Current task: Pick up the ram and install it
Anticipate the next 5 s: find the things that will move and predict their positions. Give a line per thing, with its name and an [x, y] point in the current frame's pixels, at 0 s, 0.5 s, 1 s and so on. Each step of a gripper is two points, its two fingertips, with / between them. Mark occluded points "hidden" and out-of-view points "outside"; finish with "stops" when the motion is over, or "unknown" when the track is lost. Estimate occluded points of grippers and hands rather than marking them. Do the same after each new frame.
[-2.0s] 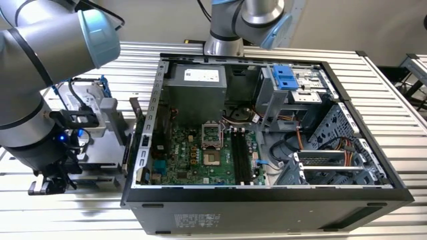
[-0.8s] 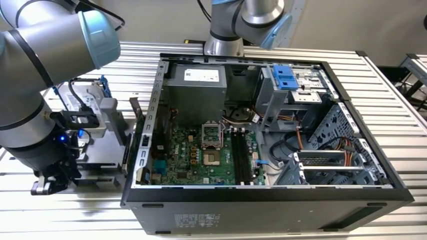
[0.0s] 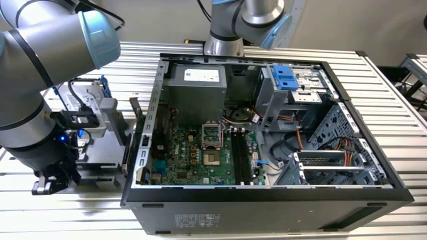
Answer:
RAM stick: [79, 181] [79, 181] [79, 181] [79, 181] [78, 180] [77, 178] [76, 176] [74, 175] [73, 173] [72, 171] [70, 169]
gripper: [75, 181]/[75, 181] [75, 181]/[75, 181] [75, 181]/[75, 181] [75, 181]/[75, 181] [74, 180]/[74, 180] [73, 179]/[73, 179] [71, 178]/[71, 178] [70, 176]/[70, 176] [68, 174]/[68, 174] [67, 172]/[67, 172] [64, 170]/[64, 170]

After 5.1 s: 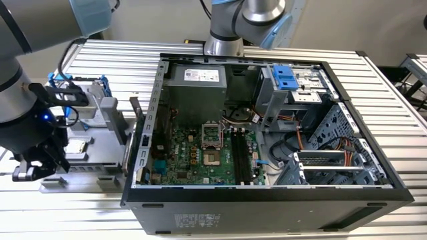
RAM stick: [70, 169] [68, 167] [66, 165] [65, 163] [64, 161] [62, 159] [60, 157] [58, 154] [56, 152] [54, 150] [52, 147]
gripper: [64, 170]/[64, 170] [62, 167]/[62, 167] [60, 165]/[60, 165] [59, 164]/[59, 164] [56, 161]/[56, 161] [54, 159]/[54, 159] [52, 157]/[52, 157] [50, 155]/[50, 155] [49, 153]/[49, 153] [46, 151]/[46, 151] [44, 148]/[44, 148]

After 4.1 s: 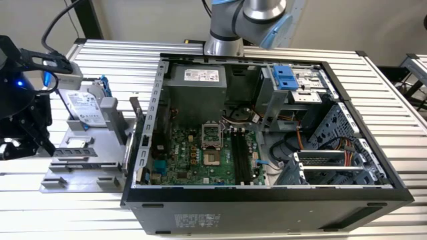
RAM stick: [55, 152] [53, 149] [51, 146] [49, 143] [47, 140] [43, 137] [39, 133] [35, 129] [31, 125] [27, 121] [23, 118]
gripper: [48, 153]/[48, 153] [46, 150]/[46, 150] [43, 148]/[43, 148] [41, 145]/[41, 145] [38, 142]/[38, 142] [34, 138]/[34, 138] [30, 134]/[30, 134] [26, 129]/[26, 129] [23, 125]/[23, 125] [19, 121]/[19, 121] [15, 117]/[15, 117]

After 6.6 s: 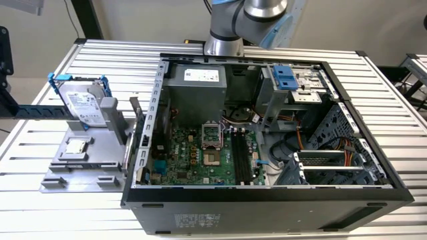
RAM stick: [19, 112] [21, 112] [24, 112] [32, 112] [41, 113] [49, 113] [59, 113] [66, 113] [76, 113] [87, 113] [96, 113]
gripper: [10, 112]/[10, 112] [10, 112]/[10, 112] [16, 112]/[16, 112] [23, 112]/[23, 112] [32, 112]/[32, 112] [41, 112]/[41, 112] [50, 112]/[50, 112] [60, 112]/[60, 112] [69, 113]/[69, 113] [78, 113]/[78, 113] [88, 113]/[88, 113]

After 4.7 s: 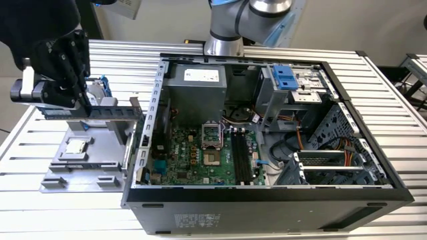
RAM stick: [91, 113] [99, 113] [108, 113] [117, 113] [128, 110] [140, 108] [151, 106] [162, 104] [169, 102] [176, 99] [189, 96]
gripper: [82, 113]/[82, 113] [92, 113]/[92, 113] [102, 113]/[102, 113] [112, 112]/[112, 112] [123, 111]/[123, 111] [134, 108]/[134, 108] [145, 106]/[145, 106] [156, 103]/[156, 103] [165, 101]/[165, 101] [174, 99]/[174, 99] [183, 97]/[183, 97]

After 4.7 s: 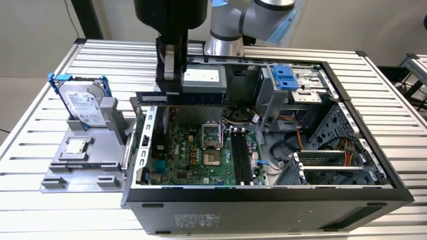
RAM stick: [179, 99] [192, 96] [201, 94] [209, 92] [216, 90] [223, 88] [230, 87] [237, 85] [244, 85] [251, 85] [257, 85]
gripper: [178, 98]/[178, 98] [186, 96]/[186, 96] [194, 94]/[194, 94] [202, 93]/[202, 93] [209, 91]/[209, 91] [216, 89]/[216, 89] [222, 87]/[222, 87] [229, 86]/[229, 86] [238, 85]/[238, 85] [248, 85]/[248, 85] [253, 85]/[253, 85]

